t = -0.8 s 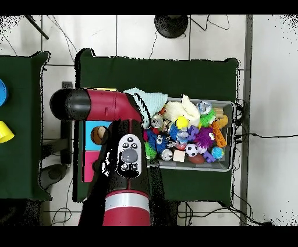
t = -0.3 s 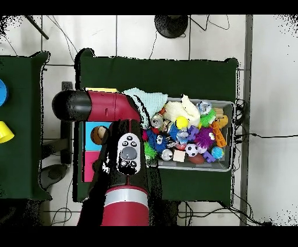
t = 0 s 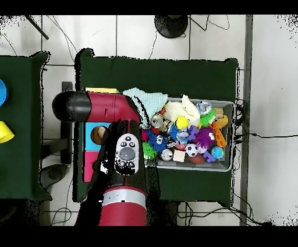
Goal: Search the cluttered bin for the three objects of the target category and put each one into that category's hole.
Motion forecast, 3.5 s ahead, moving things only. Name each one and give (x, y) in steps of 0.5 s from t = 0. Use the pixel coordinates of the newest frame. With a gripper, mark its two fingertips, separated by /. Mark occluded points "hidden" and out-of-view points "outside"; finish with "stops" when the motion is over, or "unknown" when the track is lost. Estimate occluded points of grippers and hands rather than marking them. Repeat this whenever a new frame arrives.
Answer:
gripper: (97, 106)/(97, 106) (98, 104)/(98, 104) (101, 99)/(101, 99) (104, 96)/(104, 96) (104, 97)/(104, 97) (96, 93)/(96, 93) (84, 77)/(84, 77) (99, 71)/(99, 71)

